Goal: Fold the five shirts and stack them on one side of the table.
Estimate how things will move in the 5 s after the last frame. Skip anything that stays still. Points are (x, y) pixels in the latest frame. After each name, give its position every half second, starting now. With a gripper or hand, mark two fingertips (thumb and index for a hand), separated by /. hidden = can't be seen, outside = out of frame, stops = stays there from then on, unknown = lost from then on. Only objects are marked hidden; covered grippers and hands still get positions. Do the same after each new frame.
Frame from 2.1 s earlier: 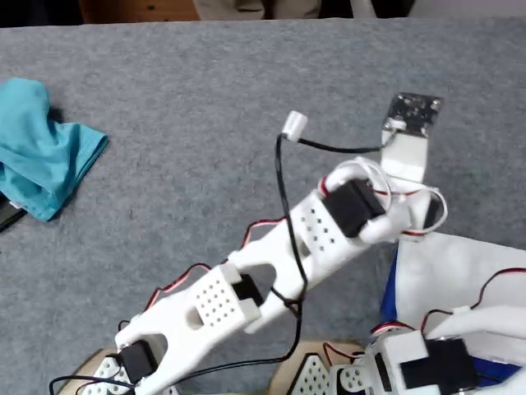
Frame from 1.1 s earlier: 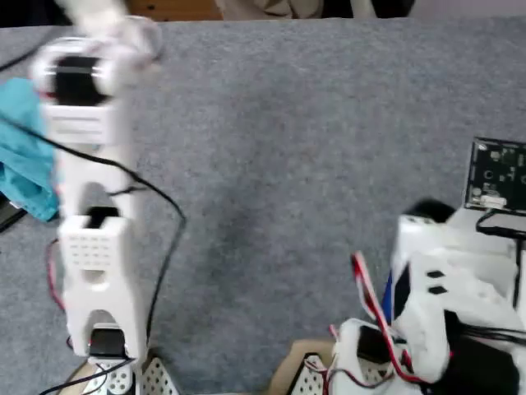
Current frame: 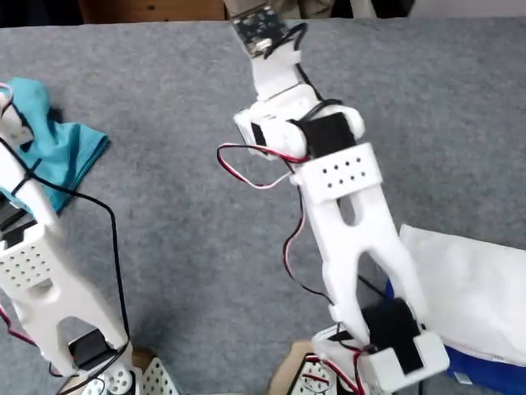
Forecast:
left gripper: (16, 151)/(26, 145) (11, 166)/(26, 158) (7, 181)/(26, 172) (105, 169)/(130, 155) (145, 145)/(166, 133) (180, 190)/(197, 181) stops
right gripper: (273, 148)/(288, 142) (268, 156)/(282, 149) (263, 165)/(276, 156) (267, 176)/(280, 168) (268, 178)/(282, 170) (275, 165)/(289, 163) stops
human hand: outside outside outside outside outside outside (431, 339)/(415, 292) (394, 375)/(391, 344) outside (415, 393)/(423, 379) (436, 374)/(413, 331)

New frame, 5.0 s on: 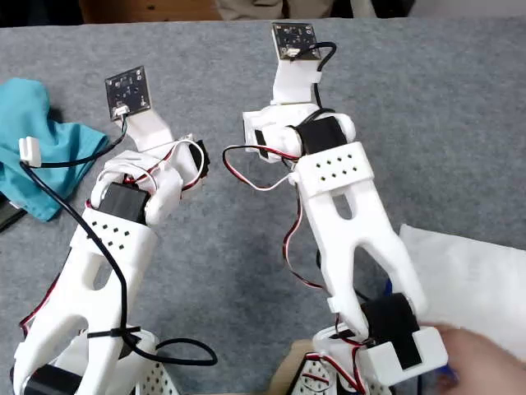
left gripper: (178, 187)/(195, 178) (178, 187)/(195, 178) (178, 187)/(195, 178) (178, 187)/(195, 178) (178, 187)/(195, 178) (178, 187)/(195, 178) (178, 187)/(195, 178) (178, 187)/(195, 178) (143, 183)/(161, 172) (92, 177)/(110, 165) outside
right gripper: (273, 162)/(288, 160) (273, 162)/(288, 160) (273, 162)/(288, 160) (273, 162)/(288, 160) (273, 162)/(288, 160) (273, 162)/(288, 160) (273, 162)/(288, 160) (273, 162)/(288, 160) (275, 161)/(290, 158) (251, 161)/(265, 155) (190, 167)/(202, 155)
human hand: (436, 374)/(413, 331) (422, 389)/(409, 337) outside outside outside (347, 392)/(372, 382) (388, 392)/(405, 380) outside outside outside outside

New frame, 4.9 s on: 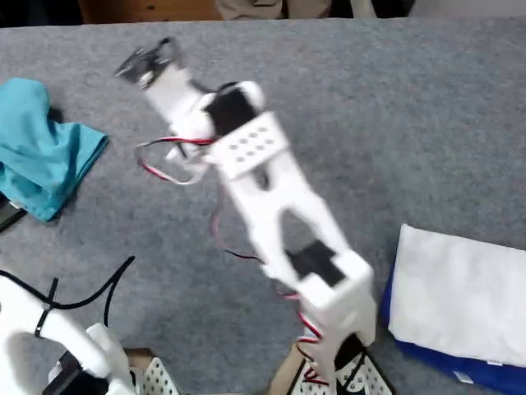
teal shirt: (39, 150) (39, 150) (39, 150) (39, 150) (39, 150) (48, 145) (73, 144) (89, 139) (86, 134) (79, 138) (93, 140)
dark olive shirt: (8, 211) (8, 211) (8, 211) (8, 211) (8, 211) (13, 207) (45, 197) (66, 188) (62, 186) (50, 191) (37, 196)
left gripper: outside outside outside outside (5, 178)/(10, 173) (33, 145)/(38, 142) (84, 134)/(89, 130) (91, 144)/(96, 139) (54, 175)/(68, 163) (54, 192)/(84, 164) (54, 202)/(95, 165)
right gripper: (197, 165)/(210, 153) (163, 177)/(174, 163) (160, 175)/(173, 160) (154, 174)/(166, 159) (189, 155)/(201, 142) (195, 156)/(207, 145) (216, 139)/(229, 129) (199, 149)/(216, 134) (152, 175)/(170, 157) (146, 169)/(157, 159) (164, 159)/(170, 154)

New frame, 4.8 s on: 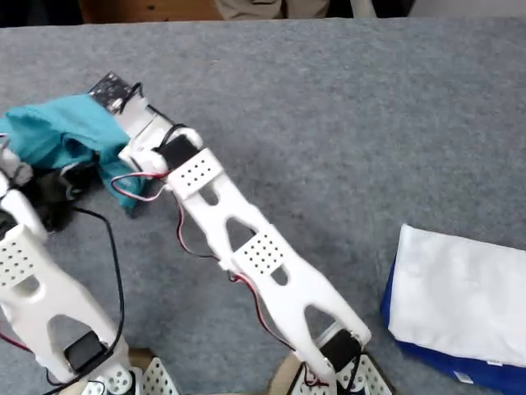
teal shirt: (75, 140) (121, 139) (168, 139) (187, 138) (187, 138) (209, 129) (232, 119) stops
dark olive shirt: (43, 193) (28, 199) (14, 205) (14, 220) stops
left gripper: (54, 202)/(95, 165) outside outside outside (37, 144)/(60, 115) (40, 147)/(62, 119) (54, 150)/(76, 123) (81, 150)/(104, 123) (109, 150)/(132, 124) (131, 153)/(153, 130) (143, 154)/(162, 139)
right gripper: (143, 165)/(149, 160) (195, 152)/(202, 146) (248, 139)/(256, 132) (231, 140)/(249, 123) (189, 160)/(204, 145) (225, 149)/(232, 142) (263, 131)/(268, 127) stops

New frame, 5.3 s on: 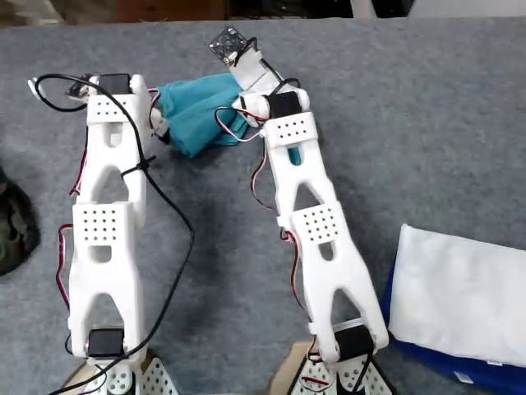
teal shirt: (230, 118) (230, 118) (230, 118) (230, 118) (230, 118) (230, 118) (231, 119) (232, 119) (230, 118) (182, 130) (170, 140)
left gripper: (151, 151)/(168, 140) (166, 139)/(179, 132) (171, 124)/(179, 120) (171, 120)/(178, 117) (171, 117)/(176, 114) (171, 117)/(176, 114) (171, 118)/(176, 115) (172, 120)/(177, 117) (163, 104)/(168, 101) (112, 71)/(117, 67) (115, 73)/(120, 69)
right gripper: (260, 131)/(265, 127) (260, 131)/(265, 127) (260, 131)/(264, 127) (259, 130)/(263, 126) (258, 129)/(263, 125) (257, 130)/(262, 125) (257, 130)/(262, 126) (256, 131)/(261, 127) (257, 115)/(263, 110) (251, 98)/(283, 64) (236, 85)/(273, 21)

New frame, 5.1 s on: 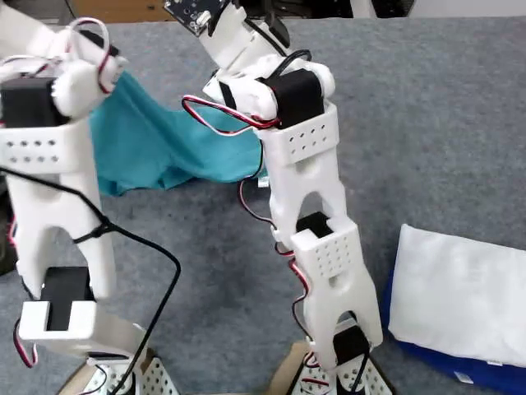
teal shirt: (170, 142) (179, 147) (187, 152) (192, 156) (194, 154) (208, 146) (248, 131) (274, 122) (275, 126) stops
left gripper: (118, 75)/(123, 72) (83, 70)/(89, 54) (48, 65)/(54, 36) (26, 62)/(33, 25) outside (10, 147)/(21, 137) (57, 123)/(65, 116) (85, 117)/(92, 110) (85, 117)/(92, 110) (87, 123)/(95, 117) (87, 123)/(95, 117)
right gripper: (233, 82)/(270, 12) (239, 87)/(275, 31) (245, 92)/(280, 50) (221, 123)/(250, 92) (174, 177)/(186, 155) (213, 154)/(217, 148) (283, 112)/(288, 107) (328, 92)/(335, 87) (263, 114)/(284, 89) (224, 123)/(245, 95) (215, 160)/(233, 136)

